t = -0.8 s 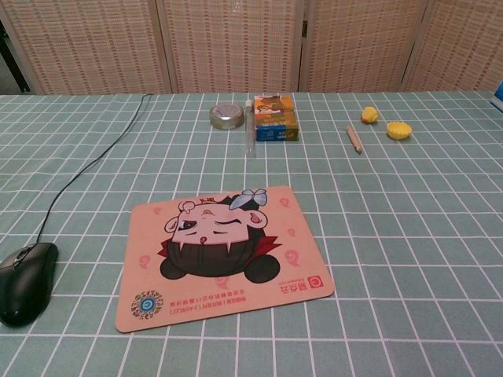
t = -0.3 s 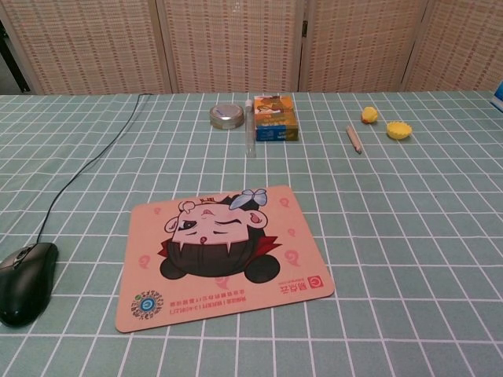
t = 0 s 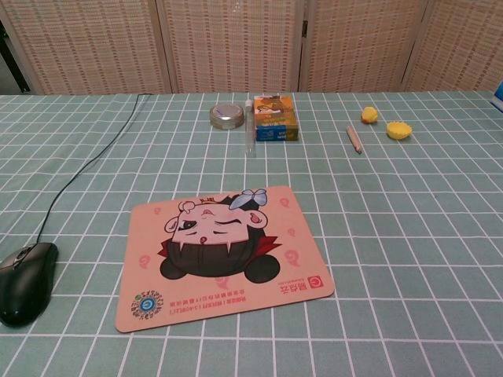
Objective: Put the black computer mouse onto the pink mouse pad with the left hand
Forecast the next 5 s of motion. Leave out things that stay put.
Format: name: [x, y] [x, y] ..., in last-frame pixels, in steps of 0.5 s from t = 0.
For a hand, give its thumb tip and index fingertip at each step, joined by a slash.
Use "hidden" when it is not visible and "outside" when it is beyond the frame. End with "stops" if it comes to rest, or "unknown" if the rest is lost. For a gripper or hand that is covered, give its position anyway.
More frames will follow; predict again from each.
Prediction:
black wired computer mouse: [25, 284] [25, 284] [25, 284] [25, 284] [25, 284] [25, 284] [25, 284] [17, 286] [10, 288] [47, 266] [108, 254]
left robot hand: outside outside [0, 259]/[18, 202] [0, 287]/[31, 234] [0, 298]/[42, 249] [0, 302]/[50, 258] [0, 303]/[55, 262] [0, 301]/[45, 267] [0, 301]/[41, 268] [21, 277]/[74, 243] [80, 263]/[135, 233]

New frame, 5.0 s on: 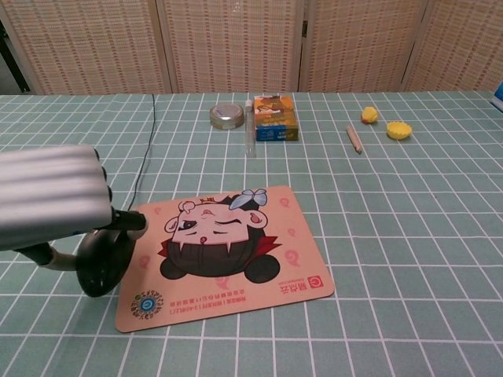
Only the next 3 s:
black wired computer mouse: [108, 254] [161, 252] [199, 249] [210, 247] stops
left robot hand: [80, 263]/[135, 233] [134, 258]/[189, 237] [173, 254]/[228, 238] [170, 248]/[234, 230] [119, 234]/[189, 202] [0, 210]/[62, 153] outside

